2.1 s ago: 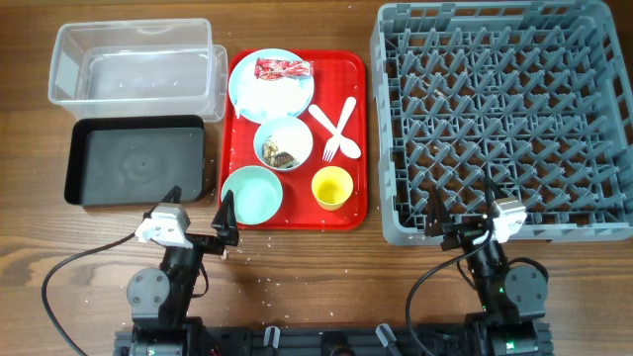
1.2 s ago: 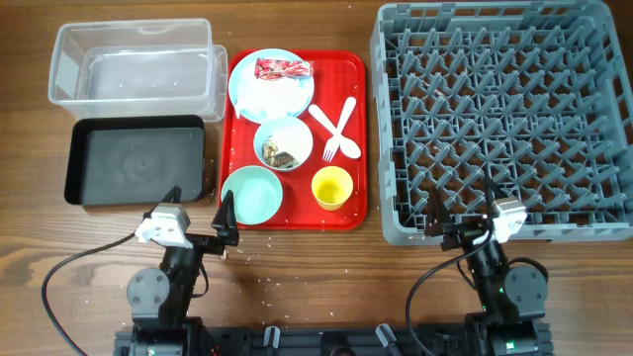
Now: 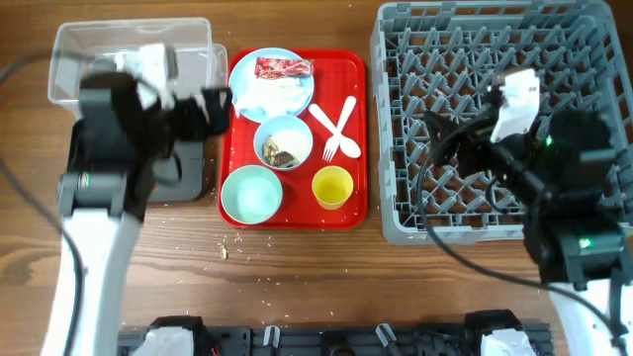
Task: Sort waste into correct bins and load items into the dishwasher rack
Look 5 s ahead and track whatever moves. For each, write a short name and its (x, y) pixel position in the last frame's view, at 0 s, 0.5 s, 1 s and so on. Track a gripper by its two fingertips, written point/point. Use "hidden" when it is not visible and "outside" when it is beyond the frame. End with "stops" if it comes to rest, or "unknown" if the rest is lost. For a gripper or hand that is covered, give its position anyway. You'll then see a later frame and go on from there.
crumpled white napkin: (269, 98) (269, 98) (270, 98) (277, 98) (221, 39) (181, 65) (173, 74) stops
red wrapper: (284, 68) (284, 68) (285, 68) (290, 69) (266, 89) (261, 93) (261, 93) (262, 93) (227, 71) (171, 74) (164, 72)
robot's left gripper: (177, 101)/(228, 98) (236, 85)/(278, 83) (252, 93)/(291, 100) (271, 94)/(272, 94) (217, 46)/(217, 45) (139, 68)/(180, 51) (247, 72)/(284, 63) (263, 97)/(276, 93) (241, 58)/(241, 58) (157, 55)/(194, 42) (192, 74)/(233, 65)
robot's right gripper: (427, 115)/(482, 98) (409, 130)/(456, 129) stops

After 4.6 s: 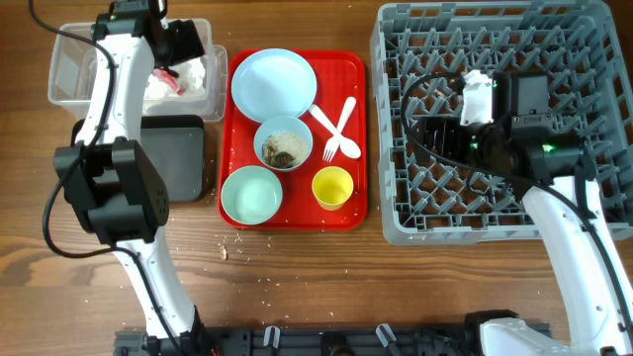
red wrapper: (166, 79) (164, 71) (161, 63) stops
yellow cup: (332, 188) (332, 188) (332, 188) (337, 186) (341, 158) (334, 106) (350, 109) (405, 160) (427, 200) (418, 211) (418, 211)
robot's left gripper: (158, 60)/(197, 48) (226, 90)/(263, 85) (301, 169)/(331, 176) (320, 185)/(322, 186) (320, 140)/(320, 140) (320, 114)/(320, 114) (320, 118)/(319, 109) (272, 124)/(285, 117) (247, 133)/(263, 127) (239, 117)/(257, 114) (248, 126)/(264, 125)
robot's right gripper: (410, 135)/(457, 135) (410, 133)/(457, 133) (410, 134)/(457, 133) (410, 134)/(457, 133) (381, 126)/(415, 121) (341, 120)/(355, 108) (343, 116)/(353, 108) (424, 167)/(452, 174) (418, 194)/(448, 199) (394, 142)/(433, 148) (339, 120)/(373, 124)

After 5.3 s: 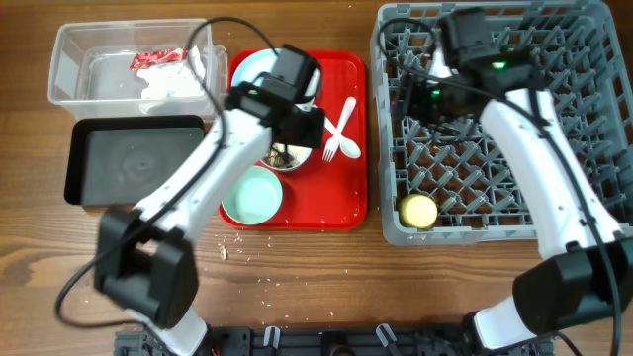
light blue bowl: (283, 143) (283, 143) (281, 135) (237, 128) (157, 140) (153, 144) (140, 130) (133, 129) (136, 136) (153, 140) (207, 115)
rice and food scraps: (283, 149) (283, 149) (281, 141) (235, 134) (151, 147) (145, 159) (139, 166) stops
robot's left gripper: (299, 130)/(321, 134) (309, 145)/(320, 147) (311, 146)/(311, 146) (244, 112)/(244, 112) (178, 128)/(178, 128) (158, 125)/(158, 125) (134, 110)/(134, 110) (120, 107)/(119, 107) (122, 113)/(122, 113) (139, 115)/(139, 115) (203, 92)/(203, 92)
robot's right gripper: (396, 110)/(429, 121) (403, 115)/(438, 124) (403, 117)/(438, 125) (403, 117)/(439, 125) (403, 117)/(439, 125) (403, 117)/(439, 125) (403, 119)/(439, 127) stops

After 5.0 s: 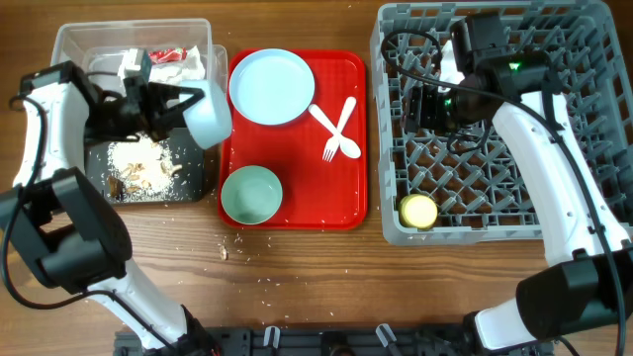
light blue bowl: (207, 115) (296, 130) (296, 148) (295, 151) (295, 150) (312, 134) (380, 68) hidden (433, 30) (420, 46) (406, 62)
robot's left gripper: (203, 92)/(203, 92) (316, 122)/(316, 122) (312, 146)/(326, 149) (226, 103)/(254, 95) (183, 113)/(224, 96) (180, 114)/(227, 95) (151, 110)/(198, 88) stops
robot's right gripper: (404, 123)/(440, 129) (404, 123)/(440, 128) (404, 123)/(440, 128) (354, 110)/(388, 111) (316, 147)/(336, 147) (327, 153)/(327, 153) (454, 68)/(455, 68) (463, 6)/(464, 6) (448, 21)/(449, 21) (408, 42)/(422, 30) (383, 46)/(405, 31)

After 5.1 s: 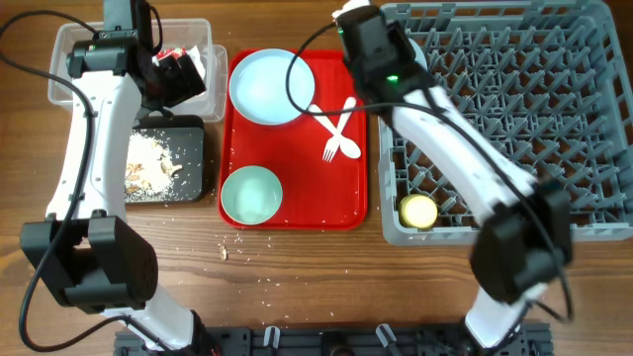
mint green bowl: (251, 195) (254, 195) (258, 195) hidden hidden (445, 101) (428, 112) hidden hidden (413, 128) (413, 128)
light blue plate: (272, 86) (272, 86) (272, 86) (272, 86) (272, 86) (272, 86) (272, 86) (272, 86) (272, 86) (272, 90) (297, 94)
robot's right gripper: (364, 53)/(392, 36) (276, 158)/(298, 153) (289, 189)/(290, 189) (427, 85)/(427, 85) (494, 75)/(495, 74) (457, 92)/(457, 92) (414, 126)/(429, 111) (352, 81)/(401, 59) (291, 79)/(320, 81) (304, 103)/(312, 104) (320, 90)/(321, 90)

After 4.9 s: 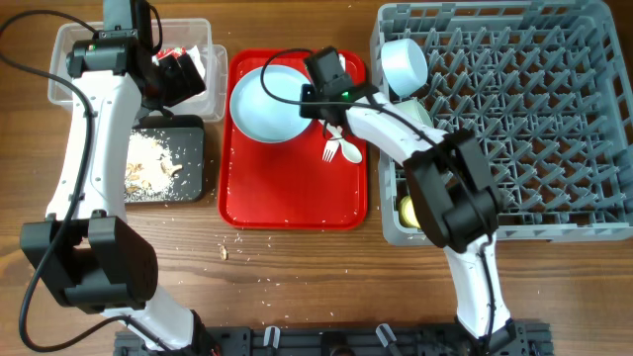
light blue plate: (273, 104) (393, 55) (466, 71) (468, 90) stops
white plastic spoon: (338, 135) (337, 135) (337, 135) (337, 135) (337, 135) (337, 135) (337, 135) (336, 134) (336, 131) hidden (479, 170)
robot's right gripper: (315, 100)/(315, 100) (451, 20)/(451, 20) (538, 38)/(539, 38) (474, 59)/(499, 44) (404, 39)/(458, 14) (311, 117)/(337, 111) (328, 137)/(345, 136) (332, 141)/(344, 141) (337, 140)/(339, 140) (377, 104)/(379, 104) (486, 154)/(487, 155)

